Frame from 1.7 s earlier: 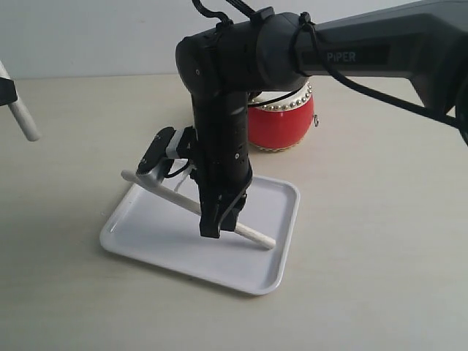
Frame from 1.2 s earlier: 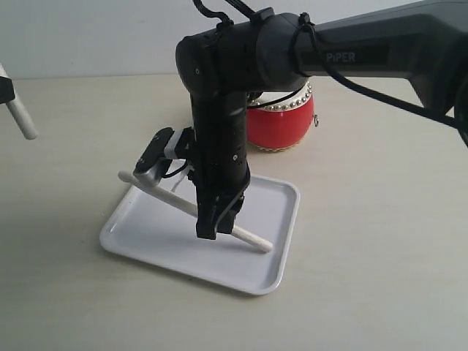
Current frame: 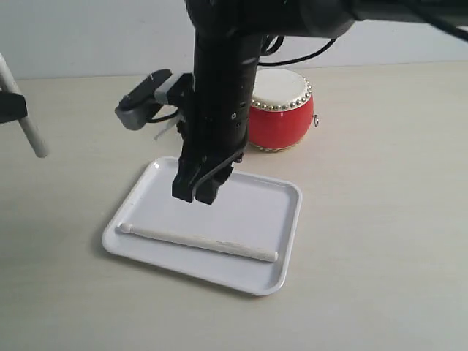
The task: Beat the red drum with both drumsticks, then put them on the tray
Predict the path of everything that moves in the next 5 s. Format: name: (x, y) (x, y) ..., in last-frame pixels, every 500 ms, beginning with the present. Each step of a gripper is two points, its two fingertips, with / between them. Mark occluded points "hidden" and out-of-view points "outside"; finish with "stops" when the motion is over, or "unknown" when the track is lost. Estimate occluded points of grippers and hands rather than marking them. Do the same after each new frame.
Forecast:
white wooden drumstick: (18, 104) (37, 135) (42, 123) (45, 121) (47, 115) (85, 99) (147, 79) (203, 90) (203, 166) (201, 198) (204, 205)
robot's left gripper: (15, 107)/(26, 106) (52, 178)/(61, 177) (64, 163)/(72, 162) (70, 164)/(77, 163) (70, 164)/(77, 163) (70, 164)/(77, 163) (63, 159)/(86, 156) (49, 135)/(49, 135) (21, 127)/(21, 127) stops
robot's right gripper: (203, 204)/(215, 184) (86, 127)/(112, 116) (33, 124)/(70, 117) (28, 122)/(69, 114) (9, 139)/(49, 130) (28, 132)/(42, 129) (97, 72)/(110, 71) (202, 109)/(209, 101) (208, 196)/(211, 187) (214, 218)/(216, 208) (214, 220)/(216, 209)

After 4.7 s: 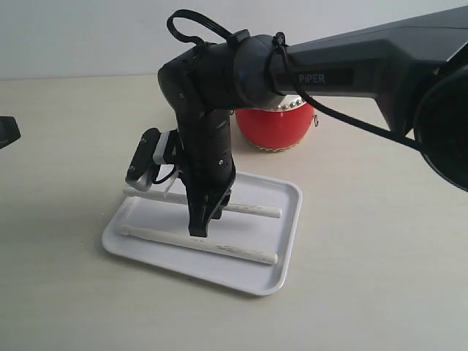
white wooden drumstick: (203, 203) (204, 207) stops
robot's left gripper: (17, 127)/(17, 127) (17, 127)/(17, 127) (17, 127)/(17, 127) outside outside outside outside outside outside stops
robot's right gripper: (214, 219)/(216, 209) (214, 220)/(216, 208) (210, 221)/(216, 199) (273, 78)/(273, 78) (370, 98)/(370, 97) (384, 85)/(384, 85) (384, 85)/(384, 85) (384, 85)/(384, 85) (384, 85)/(384, 85) (387, 84)/(387, 83) outside

